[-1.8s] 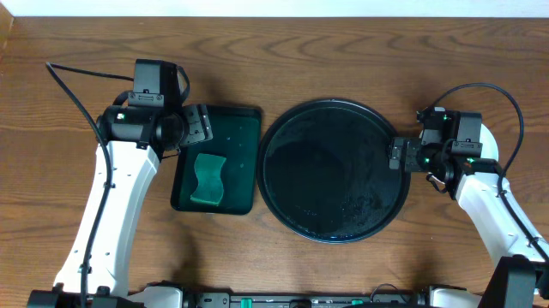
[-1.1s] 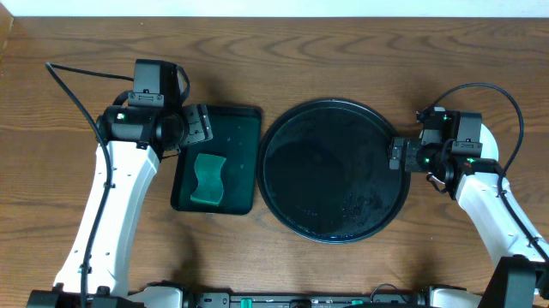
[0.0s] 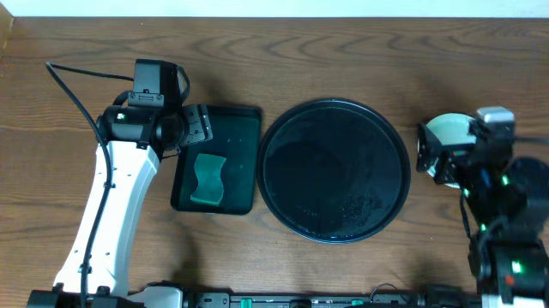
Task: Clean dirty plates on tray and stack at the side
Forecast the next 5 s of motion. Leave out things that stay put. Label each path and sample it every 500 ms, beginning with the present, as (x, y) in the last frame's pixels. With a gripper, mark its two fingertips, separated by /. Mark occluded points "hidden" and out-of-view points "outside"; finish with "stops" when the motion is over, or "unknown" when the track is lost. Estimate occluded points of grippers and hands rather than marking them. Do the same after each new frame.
robot's left gripper: (170, 131)/(205, 123) (170, 131)/(205, 123) (170, 131)/(205, 123) (170, 131)/(205, 123) (170, 131)/(205, 123) (170, 131)/(205, 123) (170, 131)/(205, 123) (170, 131)/(205, 123) (164, 131)/(199, 123) (156, 128)/(192, 120) (111, 144)/(157, 134)
robot's right gripper: (421, 125)/(474, 121) (431, 154)/(489, 152) (432, 165)/(495, 158) (428, 179)/(497, 166) (402, 173)/(457, 159) (389, 182)/(435, 170) stops

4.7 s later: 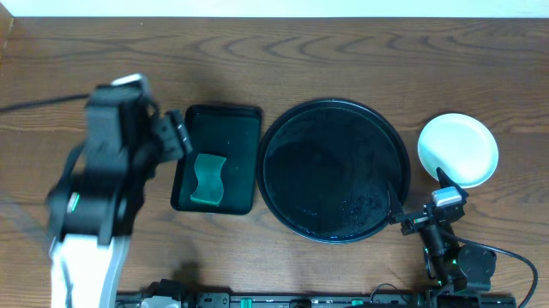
robot's left gripper: (140, 127)/(179, 117) (110, 144)/(156, 135) (114, 168)/(159, 160) (128, 185)/(168, 179) (106, 178)/(151, 175) (119, 165)/(162, 167) (138, 160)/(177, 163) (150, 162)/(187, 163) (166, 174)/(199, 173) stops

